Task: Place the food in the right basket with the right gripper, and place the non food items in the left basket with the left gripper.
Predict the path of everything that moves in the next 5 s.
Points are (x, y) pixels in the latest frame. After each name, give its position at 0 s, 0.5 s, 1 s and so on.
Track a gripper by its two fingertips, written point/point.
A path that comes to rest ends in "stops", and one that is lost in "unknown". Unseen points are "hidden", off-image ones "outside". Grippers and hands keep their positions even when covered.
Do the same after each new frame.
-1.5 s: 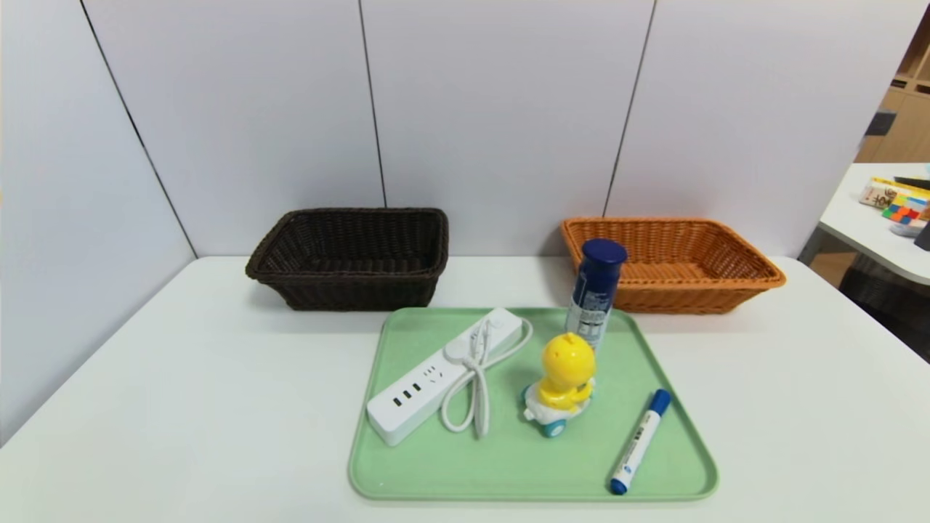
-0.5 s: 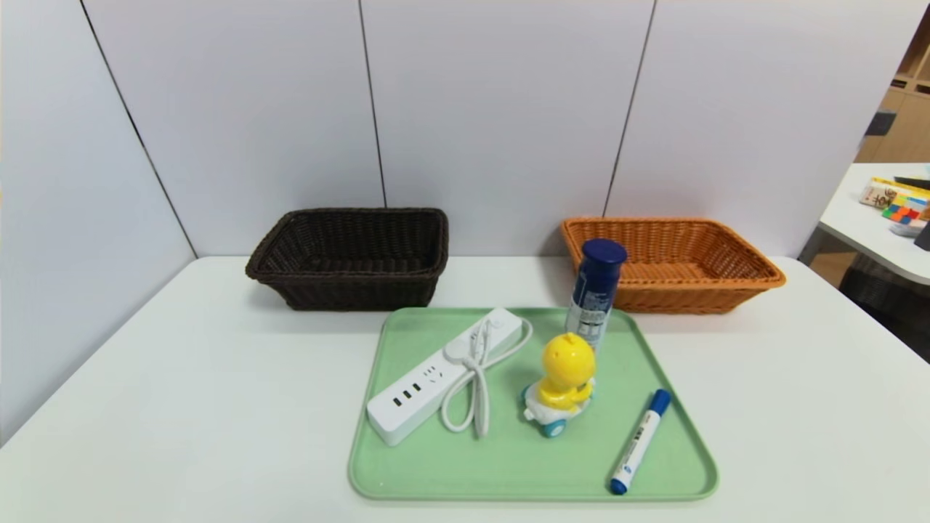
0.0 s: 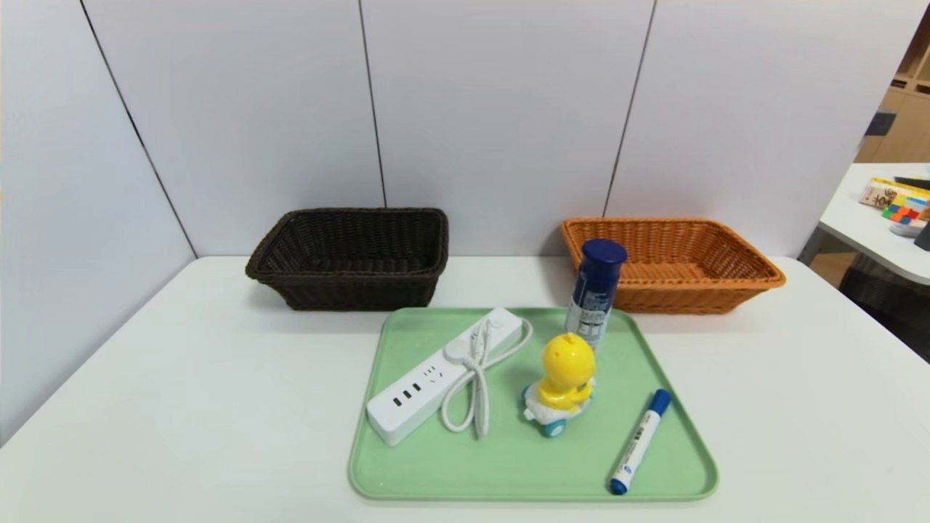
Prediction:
robot's left gripper: outside outside outside/(5, 412) (50, 335)/(139, 370) (156, 328)/(229, 362) (212, 338)/(282, 376) (215, 343)/(285, 382) (214, 347)/(283, 386) (222, 351)/(291, 390) (264, 339)/(329, 377) (275, 346)/(340, 383)
robot's right gripper: outside outside outside (929, 418)/outside (866, 398)/(921, 348) (829, 398)/(881, 350) (762, 361)/(812, 316) (691, 335)/(741, 295) (631, 316)/(681, 284) (597, 310)/(646, 282) (573, 291)/(621, 266)

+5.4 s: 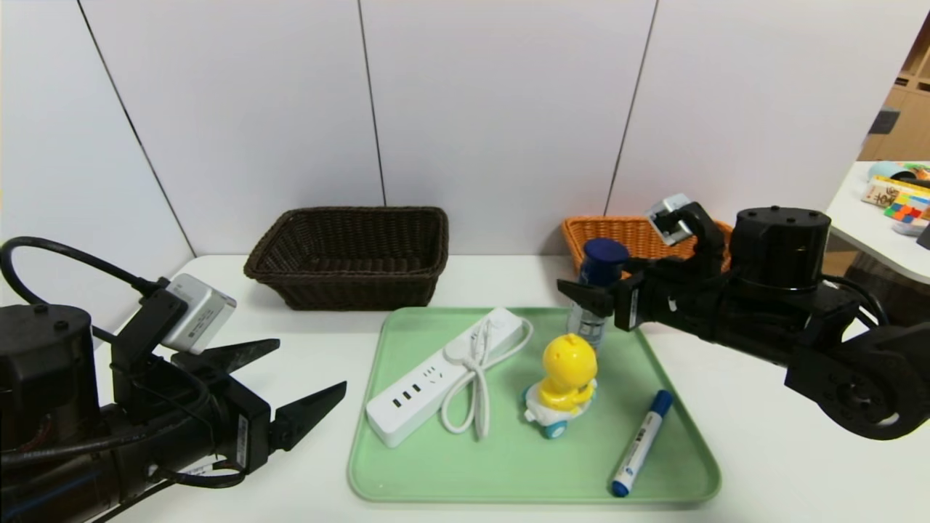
blue-capped bottle: (594, 295) (594, 291) (594, 287) (595, 281) (603, 243) (629, 196) (660, 170) (663, 176) (652, 196) (640, 217) (637, 228)
robot's left gripper: (276, 347)/(340, 384) (278, 348)/(342, 385) (281, 350)/(345, 387) (285, 347)/(348, 383) (290, 347)/(353, 384) stops
robot's right gripper: (563, 291)/(610, 268) (568, 286)/(601, 271) (574, 285)/(595, 275) (568, 273)/(590, 263) (572, 235)/(595, 225) (599, 173)/(625, 164) (635, 148)/(662, 140) (637, 156)/(662, 150) (633, 177)/(657, 172) (620, 202)/(643, 197) (613, 217)/(635, 213)

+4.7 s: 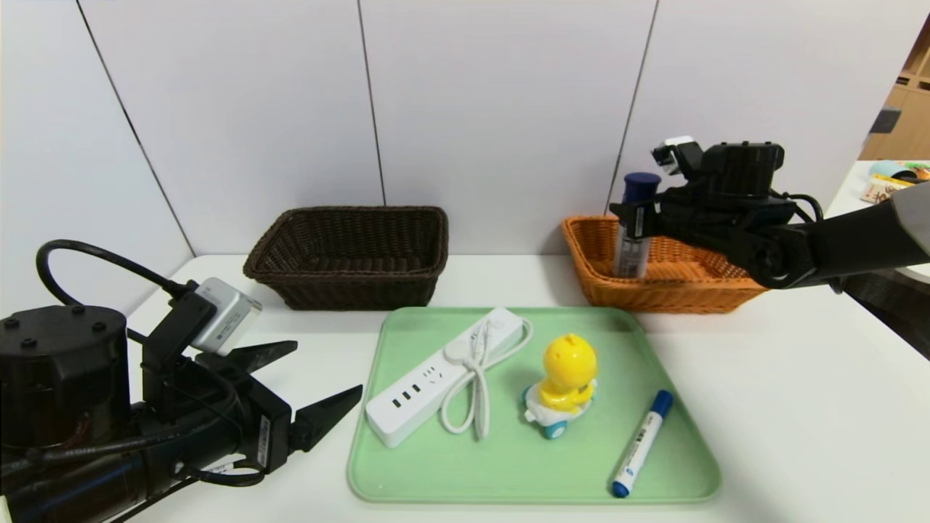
robot's left gripper: (294, 349)/(357, 388) (296, 348)/(358, 387) (298, 348)/(360, 386) (299, 349)/(361, 389) (297, 351)/(359, 391) (292, 352)/(355, 393) (290, 351)/(353, 394) (301, 358)/(363, 406) (362, 376)/(422, 446) (434, 354)/(500, 425) (474, 348)/(539, 411)
robot's right gripper: (617, 211)/(639, 206) (610, 217)/(638, 211) (606, 214)/(648, 205) (613, 203)/(663, 191) (634, 213)/(691, 200) (684, 220)/(751, 202) (720, 292)/(790, 262) (732, 362)/(798, 319) (734, 376)/(800, 329) (732, 383)/(796, 333) (729, 388)/(793, 336)

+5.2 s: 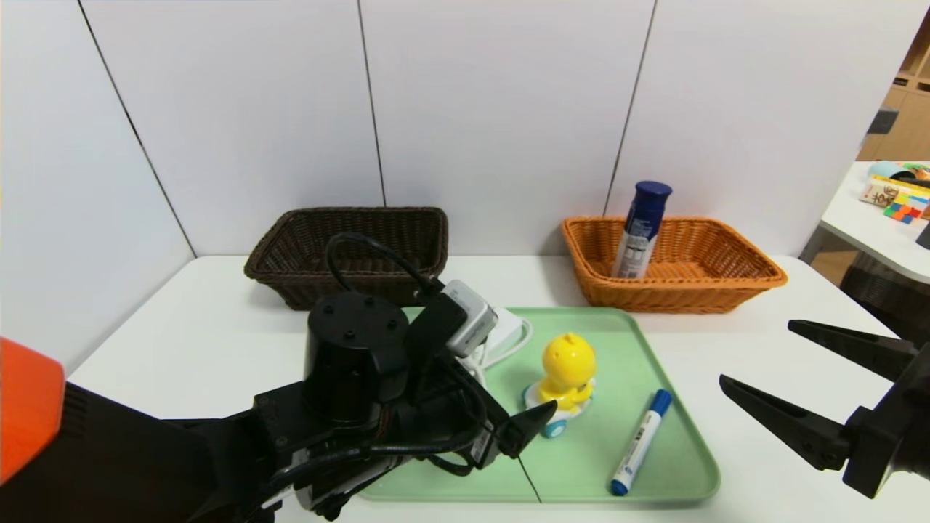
yellow duck toy: (562, 384) (562, 384) (562, 384) (562, 384) (562, 384) (562, 384) (563, 381) (565, 376) (567, 370) (567, 322) (539, 246)
robot's left gripper: (485, 343)/(551, 403) (506, 357)/(569, 417) (515, 355)/(577, 414) (529, 350)/(589, 406) (540, 354)/(600, 410) (543, 360)/(601, 414) (556, 369)/(588, 398) (560, 368)/(586, 391) (562, 359)/(588, 383) (566, 328)/(594, 352) (540, 241)/(570, 266)
robot's right gripper: (726, 391)/(790, 337) (723, 394)/(786, 338) (722, 396)/(784, 340) (721, 398)/(782, 341) (720, 401)/(781, 343) (719, 404)/(780, 345) (719, 409)/(779, 349) (718, 411)/(778, 350) (716, 413)/(776, 352) (715, 415)/(774, 353) (714, 421)/(772, 358)

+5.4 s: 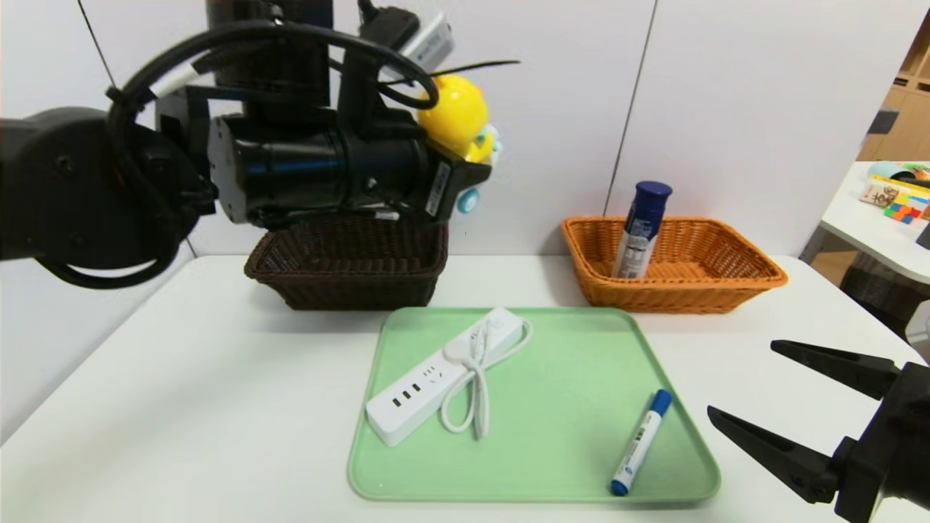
yellow duck toy: (455, 139) (366, 113) (333, 139) (326, 168) (324, 194) (323, 218) (324, 232) (326, 238) stops
robot's left gripper: (455, 149)/(485, 167) (363, 128)/(389, 139) (327, 151)/(351, 160) (318, 185)/(340, 192) (319, 210)/(340, 217) (319, 228)/(340, 235) (321, 242)/(341, 248) (321, 252)/(341, 258) (322, 250)/(343, 257) (314, 239)/(352, 250) (303, 224)/(349, 240)

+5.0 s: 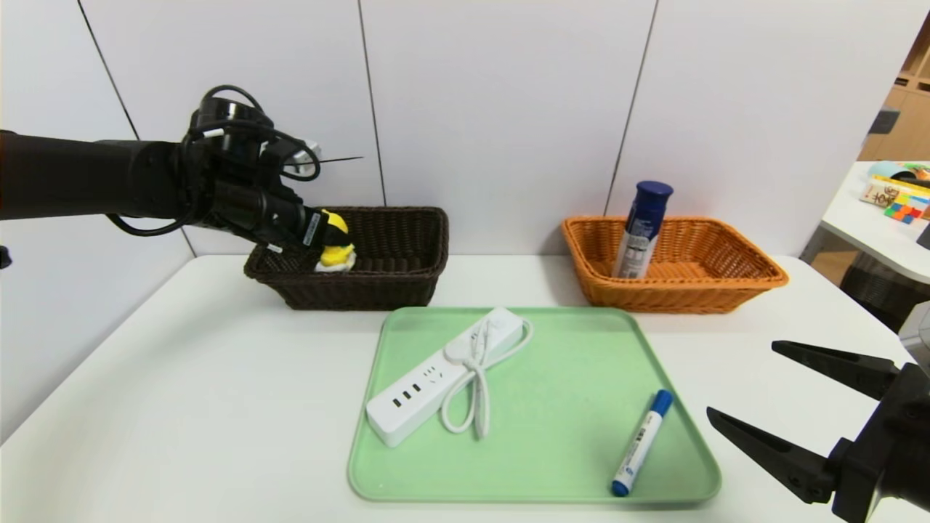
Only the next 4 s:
robot's left gripper: (303, 224)/(349, 240) (325, 211)/(381, 240) (357, 265)/(421, 312) (386, 330)/(466, 385) (416, 367)/(502, 414) (431, 385)/(520, 414) (446, 383)/(532, 408) stops

